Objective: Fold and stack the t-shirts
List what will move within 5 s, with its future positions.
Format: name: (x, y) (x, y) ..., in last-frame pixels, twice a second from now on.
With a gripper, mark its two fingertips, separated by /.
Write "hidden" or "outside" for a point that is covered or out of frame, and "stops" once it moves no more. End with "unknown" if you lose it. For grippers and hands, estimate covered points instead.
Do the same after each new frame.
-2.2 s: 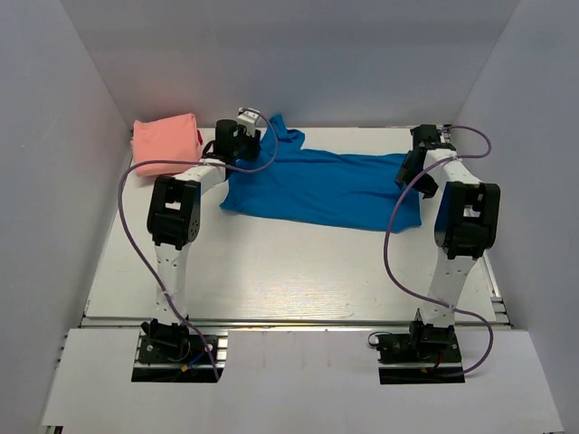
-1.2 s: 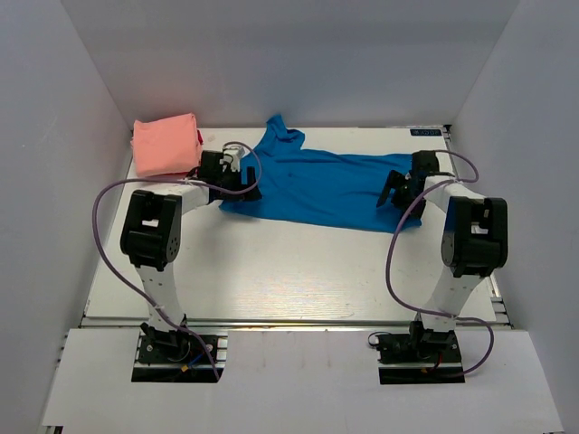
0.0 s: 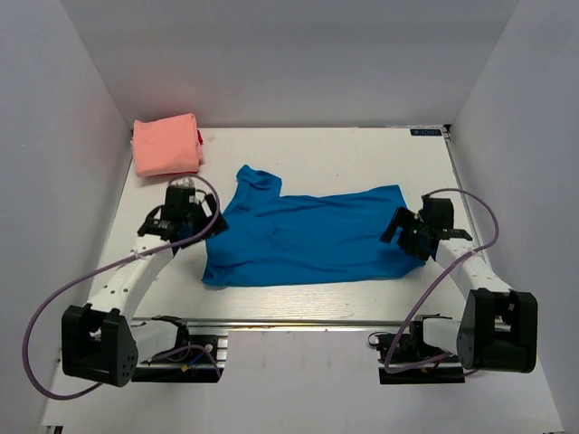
blue t-shirt: (311, 236) (311, 236) (311, 236) (311, 236) (312, 237) (313, 239) (315, 240) (316, 245) (314, 248) (311, 250) (309, 252)
robot's left gripper: (201, 238)/(227, 226) (219, 167)/(244, 163) (230, 169)/(252, 169) (252, 173)/(252, 173) (253, 175)/(253, 175) (247, 160)/(247, 160) (241, 205)/(241, 205) (238, 252)/(238, 252) (230, 267)/(230, 267) (217, 278)/(238, 272) (211, 254)/(233, 246)
robot's right gripper: (381, 238)/(405, 250) (388, 190)/(413, 201) (386, 175)/(409, 185) (387, 183)/(409, 192) (394, 187)/(394, 187) (397, 185)/(397, 185) (401, 186)/(401, 186) (403, 188)/(403, 188) (407, 200)/(407, 200) (404, 222)/(428, 236) (382, 205)/(409, 213)

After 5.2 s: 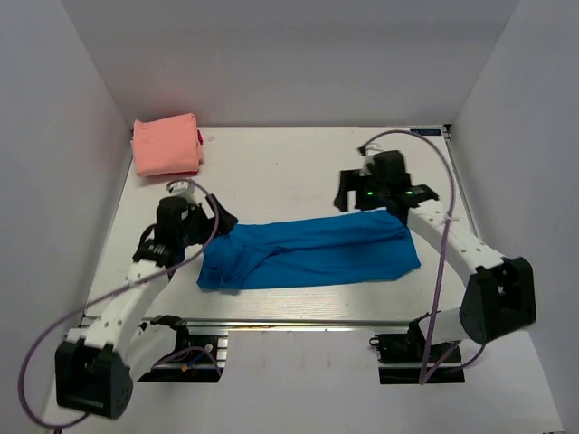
robot's left gripper: (213, 228)/(236, 219) (216, 233)/(240, 224) (207, 235)/(231, 224) (205, 235)/(229, 224) (204, 236)/(228, 225) (208, 239)/(227, 232) (216, 238)/(227, 234) (219, 245)/(225, 243) (217, 231)/(217, 231) (217, 223)/(217, 223) (212, 248)/(212, 248)
robot's right gripper: (334, 203)/(360, 200) (265, 239)/(280, 223) (244, 247)/(255, 232) (245, 255)/(245, 255) (268, 270)/(268, 270) (272, 272)/(284, 258) (288, 243)/(308, 236) (299, 242)/(319, 239) (304, 243)/(322, 242) stops

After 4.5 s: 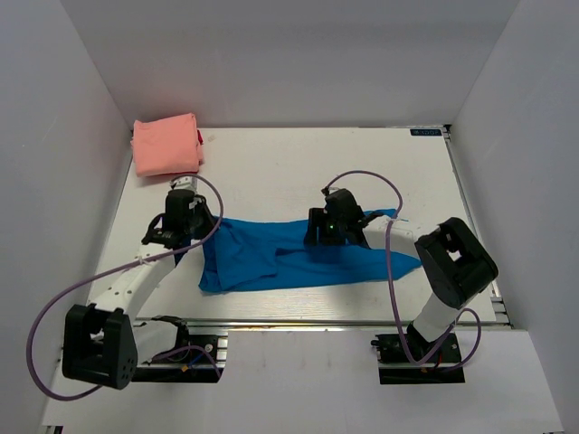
blue t-shirt: (308, 253) (308, 253) (308, 253) (309, 252) (309, 252) (309, 251) (309, 251) (309, 251) (309, 249) (308, 245) (302, 236)
robot's left gripper: (217, 223)/(217, 223) (212, 251)/(212, 251) (215, 261)/(215, 261) (213, 229)/(213, 229) (199, 247)/(215, 238) (190, 226)/(215, 211) (236, 232)/(259, 225) (237, 233)/(260, 225) (237, 230)/(260, 223) (236, 229)/(259, 221) (247, 187)/(269, 179)
robot's right gripper: (305, 241)/(322, 241) (304, 239)/(320, 239) (303, 239)/(320, 239) (306, 239)/(324, 239) (305, 238)/(326, 238) (312, 217)/(338, 215) (352, 216)/(378, 221) (380, 229)/(405, 239) (375, 215)/(400, 223) (368, 224)/(391, 233) (365, 230)/(387, 238)

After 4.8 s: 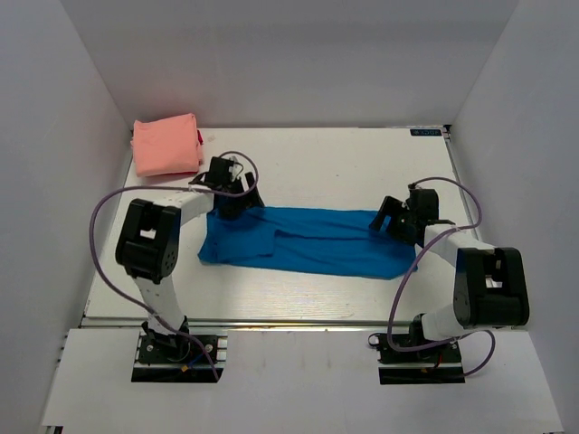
blue t-shirt: (308, 241) (294, 231) (289, 228) (290, 231) (290, 231) (292, 229) (293, 216) (293, 209) stops
robot's left gripper: (238, 214)/(261, 206) (270, 152)/(289, 146) (305, 152)/(321, 146) (309, 146)/(324, 142) (276, 91)/(300, 91) (230, 209)/(256, 206) (235, 255)/(258, 251) (245, 273)/(268, 270) (264, 285)/(281, 287) (276, 284)/(282, 285) (278, 285)/(278, 285)
robot's right gripper: (370, 228)/(393, 237) (330, 255)/(352, 256) (277, 320)/(293, 303) (278, 306)/(297, 288) (289, 256)/(316, 246) (280, 217)/(305, 212) (278, 194)/(302, 192) (282, 201)/(307, 199) (327, 249)/(354, 250) (325, 264)/(348, 263) (322, 267)/(334, 267)

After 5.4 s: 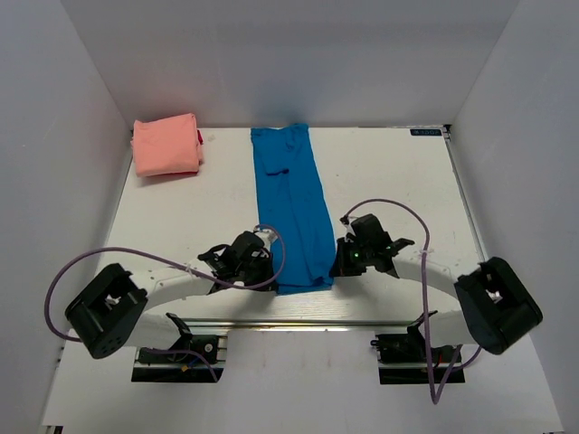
blue t-shirt: (292, 211) (294, 211) (292, 196) (292, 188) (292, 186) (291, 184) (291, 184) (291, 184) (289, 182) stops
robot's left gripper: (278, 288)/(278, 288) (279, 290)/(279, 290) (279, 239)/(279, 239) (271, 205)/(271, 205) (266, 188)/(266, 188) (267, 187)/(267, 187) (243, 165)/(267, 158) (273, 186)/(293, 187) (279, 192)/(297, 194) (272, 187)/(291, 188) (250, 189)/(273, 190)
robot's right gripper: (330, 274)/(330, 274) (332, 279)/(332, 279) (319, 229)/(319, 229) (317, 198)/(317, 198) (313, 184)/(313, 184) (312, 185)/(313, 185) (299, 155)/(315, 165) (303, 171)/(321, 178) (295, 177)/(312, 185) (300, 176)/(317, 184) (315, 184)/(336, 187)

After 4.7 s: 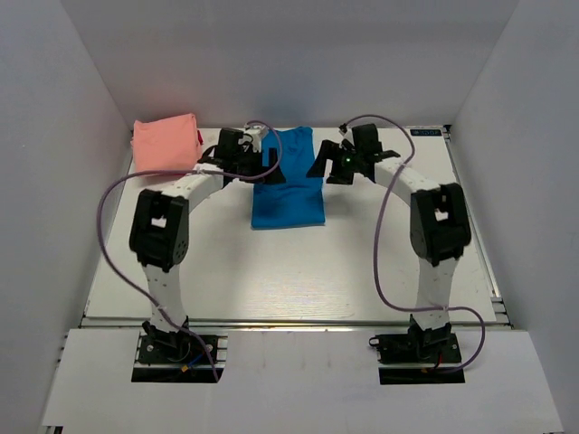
blue t-shirt: (287, 179) (287, 179) (287, 182) (285, 197) (284, 212) (282, 208) (279, 202) (280, 199) (280, 194) stops
robot's left gripper: (265, 178)/(285, 180) (238, 222)/(262, 221) (254, 220)/(265, 219) (263, 234)/(263, 234) (266, 251)/(266, 251) (260, 212)/(260, 212) (246, 191)/(246, 191) (250, 175)/(250, 175) (246, 173)/(260, 165) (246, 161)/(266, 153) (259, 172)/(277, 166)
robot's right gripper: (307, 175)/(326, 180) (316, 222)/(339, 224) (313, 221)/(324, 222) (320, 231)/(320, 231) (322, 236)/(322, 236) (306, 202)/(306, 202) (307, 188)/(307, 188) (307, 172)/(307, 172) (302, 162)/(312, 167) (304, 151)/(321, 156) (291, 167)/(305, 172)

